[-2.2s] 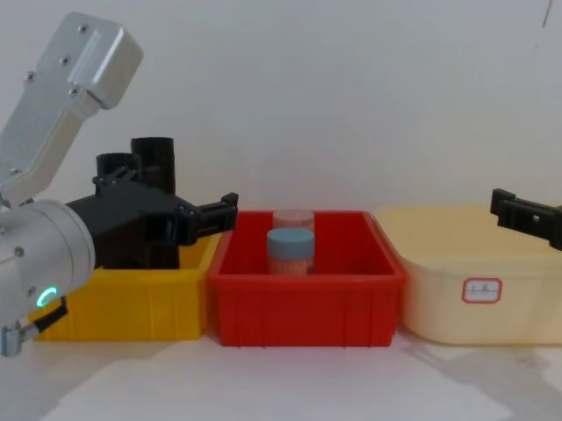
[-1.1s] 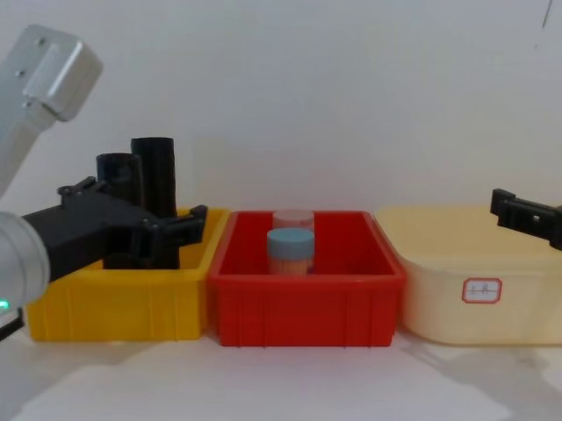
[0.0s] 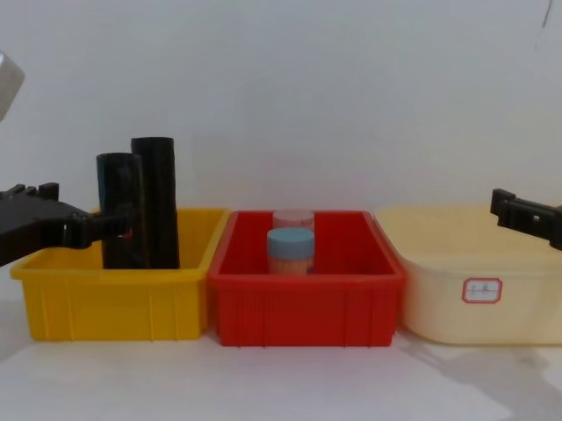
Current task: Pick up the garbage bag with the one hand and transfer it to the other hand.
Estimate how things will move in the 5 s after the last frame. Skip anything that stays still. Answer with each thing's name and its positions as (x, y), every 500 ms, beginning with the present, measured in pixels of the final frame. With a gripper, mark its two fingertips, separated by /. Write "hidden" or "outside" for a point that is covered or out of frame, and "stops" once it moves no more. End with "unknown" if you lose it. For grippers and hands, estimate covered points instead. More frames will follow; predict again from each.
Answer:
black garbage bag roll with red label: (124, 233) (124, 233) (124, 233) (131, 224) (148, 173) (195, 112) (268, 89) (346, 107) (397, 136) (412, 141) (415, 143)
robot's left gripper: (59, 187)/(129, 208) (81, 179)/(146, 198) (102, 171)/(161, 187) (130, 168)/(163, 177) (148, 113)/(173, 120) (194, 35)/(218, 42) (277, 11)/(300, 16) (361, 37)/(383, 38) (404, 62)/(426, 62) (419, 68)/(441, 68) (423, 70)/(445, 69)
robot's right gripper: (493, 201)/outside (493, 201)/outside (493, 201)/outside (493, 201)/outside (493, 201)/outside (493, 201)/outside (493, 201)/outside (493, 201)/outside (493, 201)/outside (479, 186)/(558, 172) (425, 158)/(495, 139)

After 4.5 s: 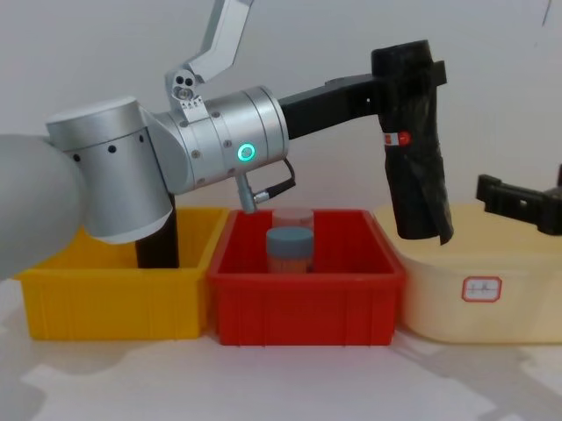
black garbage bag roll with red label: (412, 141) (415, 143) (416, 144) (416, 144) (414, 145) (411, 146) (428, 142) (489, 127) (560, 129) hidden hidden
robot's left gripper: (419, 68)/(441, 68) (423, 70)/(445, 69) (424, 71)/(446, 70) (425, 71)/(446, 70) (425, 71)/(446, 70) (425, 71)/(446, 70) (419, 70)/(455, 69) (408, 71)/(466, 69) (408, 71)/(466, 69) (398, 72)/(456, 70) (329, 74)/(385, 73)
robot's right gripper: (479, 186)/(558, 172) (425, 158)/(495, 139) (405, 156)/(471, 138) (378, 156)/(440, 138) (358, 163)/(418, 145) (363, 173)/(402, 162) (382, 171)/(415, 162) (449, 147)/(482, 139) (542, 135)/outside (553, 131)/outside (496, 113)/(551, 84)

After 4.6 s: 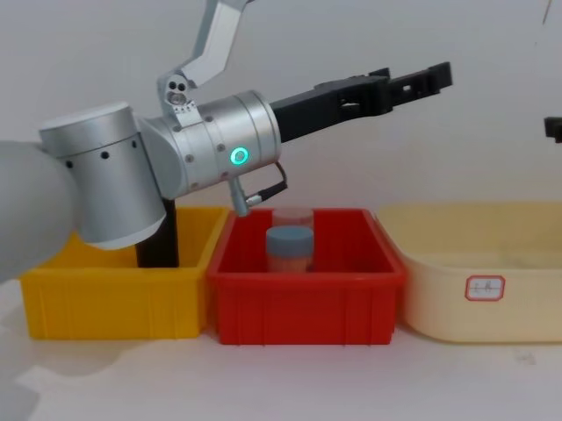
toothpick jar with blue lid: (291, 268) (291, 268) (291, 268) (291, 268) (291, 268) (291, 268) (291, 268) (290, 267) (290, 267) (289, 267) (295, 246)
robot's left gripper: (390, 72)/(448, 70) (312, 76)/(368, 75) (213, 94)/(269, 95) (181, 101)/(237, 104) (171, 102)/(228, 106) stops
robot's right gripper: (547, 127)/outside (482, 113)/(536, 83) (388, 140)/(433, 110) (303, 173)/(345, 150) (263, 192)/(303, 171) (247, 218)/(286, 194) (257, 225)/(296, 199) (264, 237)/(301, 208) (266, 249)/(302, 218) (269, 251)/(295, 228) (271, 239)/(296, 218)

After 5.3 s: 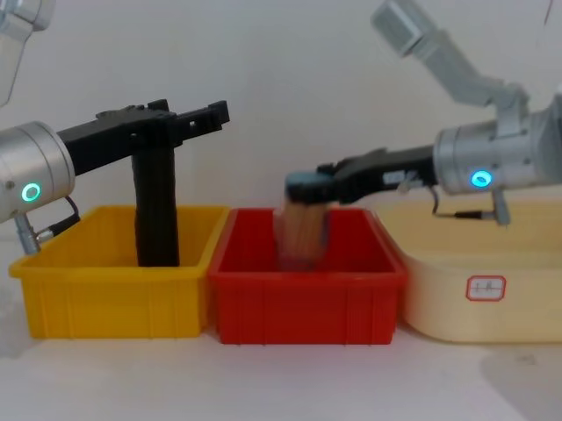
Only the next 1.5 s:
toothpick jar with blue lid: (306, 216) (384, 149) (473, 201) (513, 259)
robot's right gripper: (290, 192)/(316, 174) (368, 126)/(398, 110) (458, 158)/(499, 136) (492, 163)/(545, 137)

